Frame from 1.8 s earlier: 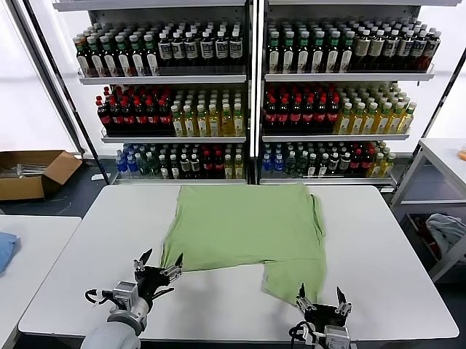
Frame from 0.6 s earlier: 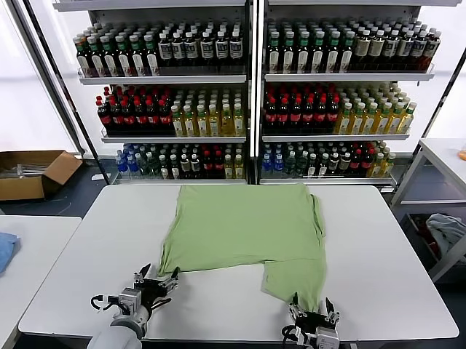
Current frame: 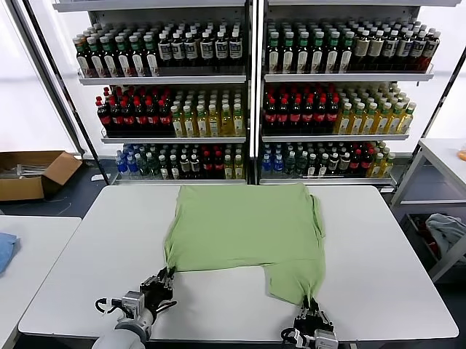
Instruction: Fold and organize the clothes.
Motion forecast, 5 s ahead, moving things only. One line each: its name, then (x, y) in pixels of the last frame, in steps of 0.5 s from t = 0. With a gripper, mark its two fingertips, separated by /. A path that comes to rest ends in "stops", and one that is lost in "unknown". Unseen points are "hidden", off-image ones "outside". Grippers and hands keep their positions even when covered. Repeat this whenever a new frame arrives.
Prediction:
green polo shirt: (249, 229) (249, 228) (249, 222) (248, 216) (247, 211) (247, 209) (247, 209) (247, 209) (247, 209) (246, 210) (245, 213)
robot's left gripper: (170, 270)/(175, 270) (170, 254)/(172, 254) (175, 230)/(177, 230) (176, 213)/(177, 213) (180, 209)/(181, 209) (172, 211)/(182, 210) (162, 215)/(187, 214) (159, 220)/(185, 220) (160, 224)/(186, 225) (166, 230)/(179, 230) (169, 233)/(170, 233)
robot's right gripper: (310, 299)/(308, 299) (317, 274)/(314, 273) (317, 234)/(315, 234) (312, 202)/(310, 202) (307, 202)/(305, 202) (312, 195)/(297, 192) (327, 204)/(301, 196) (344, 227)/(316, 222) (341, 234)/(314, 230) (326, 239)/(312, 237) (319, 245)/(317, 244)

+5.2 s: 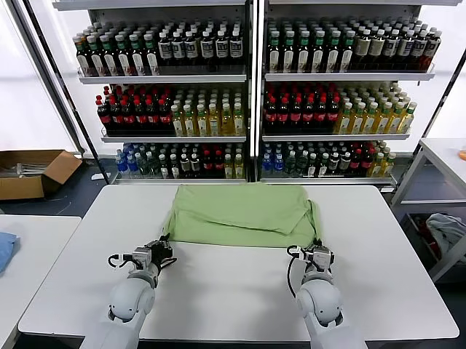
green polo shirt: (244, 215) (252, 238) (258, 257) (257, 261) (255, 265) (255, 268) (255, 268) (255, 268) (254, 267) (248, 267) (247, 267)
robot's left gripper: (167, 232)/(169, 232) (165, 248)/(167, 248) (164, 287)/(165, 287) (155, 283)/(172, 285) (149, 243)/(182, 248) (171, 218)/(198, 224) (173, 213)/(197, 217) (171, 215)/(194, 219) (182, 222)/(193, 224) (186, 224)/(187, 224) (186, 211)/(188, 211)
robot's right gripper: (320, 247)/(318, 246) (336, 277)/(333, 277) (351, 307)/(346, 305) (388, 285)/(361, 276) (376, 222)/(343, 221) (331, 197)/(305, 201) (316, 196)/(293, 199) (306, 204)/(284, 206) (300, 209)/(287, 210) (294, 211)/(292, 212) (291, 197)/(289, 197)

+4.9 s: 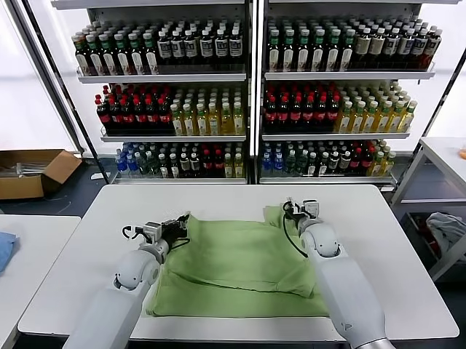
green polo shirt: (248, 267) (246, 269) (245, 271) (244, 274) (245, 279) (246, 284) stops
robot's left gripper: (188, 213)/(189, 213) (182, 212)/(184, 212) (182, 227)/(184, 228) (180, 241)/(181, 241) (181, 253)/(182, 254) (176, 256)/(177, 257) (177, 255)/(181, 256) (163, 249)/(185, 254) (155, 259)/(185, 261) (153, 270)/(180, 269) (165, 273)/(176, 272)
robot's right gripper: (290, 200)/(289, 200) (298, 194)/(297, 194) (314, 212)/(312, 212) (324, 230)/(322, 230) (325, 258)/(323, 258) (330, 268)/(328, 268) (325, 276)/(322, 276) (344, 263)/(323, 261) (352, 250)/(317, 247) (350, 249)/(314, 246) (354, 245)/(317, 242)

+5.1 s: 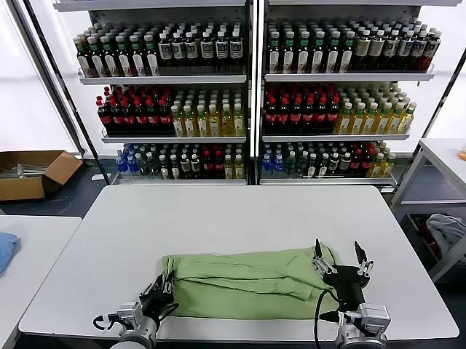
green polo shirt: (250, 284) (226, 281) (130, 265) (128, 266) (147, 267) stops
robot's left gripper: (167, 273)/(174, 272) (139, 256)/(141, 255) (37, 221)/(40, 221) (83, 226)/(85, 227) (139, 238)/(141, 238) (170, 248)/(171, 249) (180, 252)/(189, 254) (188, 254)/(213, 257) (188, 232)/(214, 232) (125, 233)/(154, 232) (113, 242)/(142, 242)
robot's right gripper: (354, 244)/(318, 241) (355, 240)/(319, 237) (352, 241)/(316, 238) (359, 247)/(323, 242) (358, 253)/(322, 249) (357, 259)/(322, 254) (350, 263)/(315, 259) (348, 263)/(313, 260) (344, 261)/(310, 258) (337, 253)/(303, 250) (333, 254)/(300, 252)

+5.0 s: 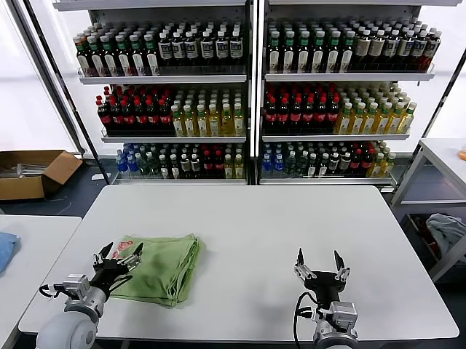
green polo shirt: (150, 268) (151, 268) (152, 268) (152, 268) (151, 268) (102, 254) (74, 244) (136, 250) (171, 252) (188, 256) (201, 261)
robot's left gripper: (113, 242)/(142, 242) (112, 252)/(139, 250) (119, 256)/(133, 254) (119, 258)/(131, 257) (123, 258)/(124, 258) (83, 240)/(85, 240) (44, 213)/(46, 213) (150, 229)/(152, 229) (199, 236)/(201, 236) (214, 231)/(229, 232) (168, 228)/(197, 227)
robot's right gripper: (333, 254)/(300, 252) (332, 253)/(298, 251) (331, 254)/(297, 252) (331, 254)/(297, 252) (331, 254)/(298, 252) (331, 252)/(297, 251) (331, 252)/(298, 251) (336, 261)/(302, 258) (333, 263)/(299, 260) (325, 265)/(292, 263) (284, 265)/(255, 261)

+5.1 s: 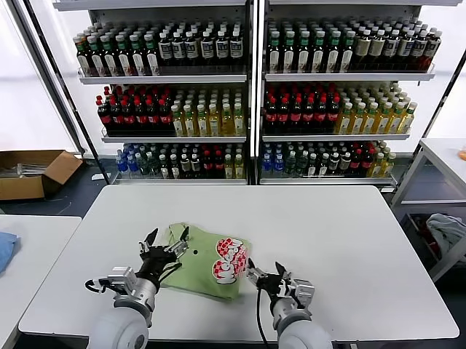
green polo shirt: (203, 262) (203, 262) (205, 262) (225, 258) (275, 252) (276, 253) stops
robot's left gripper: (161, 228)/(190, 227) (144, 232)/(173, 229) (141, 237)/(171, 234) (141, 237)/(171, 233) (148, 240)/(178, 236) (155, 244)/(184, 241) (157, 245)/(187, 242) (158, 248)/(188, 245) (151, 243)/(181, 239) (138, 237)/(169, 233) (134, 238)/(166, 234)
robot's right gripper: (275, 266)/(247, 262) (251, 273)/(230, 271) (241, 274)/(236, 274) (271, 256)/(269, 256) (320, 246)/(316, 246) (325, 250)/(302, 252) (327, 273)/(298, 270) (330, 273)/(300, 269) (366, 252)/(330, 250) (388, 256)/(351, 251) (379, 259)/(342, 256)

